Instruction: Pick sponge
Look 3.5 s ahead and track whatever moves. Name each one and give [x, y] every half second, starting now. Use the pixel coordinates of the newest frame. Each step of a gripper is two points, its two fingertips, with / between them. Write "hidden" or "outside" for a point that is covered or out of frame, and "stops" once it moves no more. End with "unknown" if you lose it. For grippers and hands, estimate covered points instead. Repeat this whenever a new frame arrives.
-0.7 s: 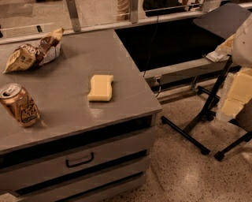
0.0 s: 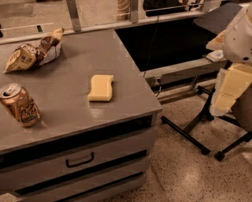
robot gripper: [216, 113]/[207, 47] [188, 105]/[172, 45] [162, 100]/[146, 49] [140, 97]/[128, 53] [122, 93]/[116, 54] [114, 97]/[109, 64] [105, 101]/[103, 74] [99, 103]/[98, 81]

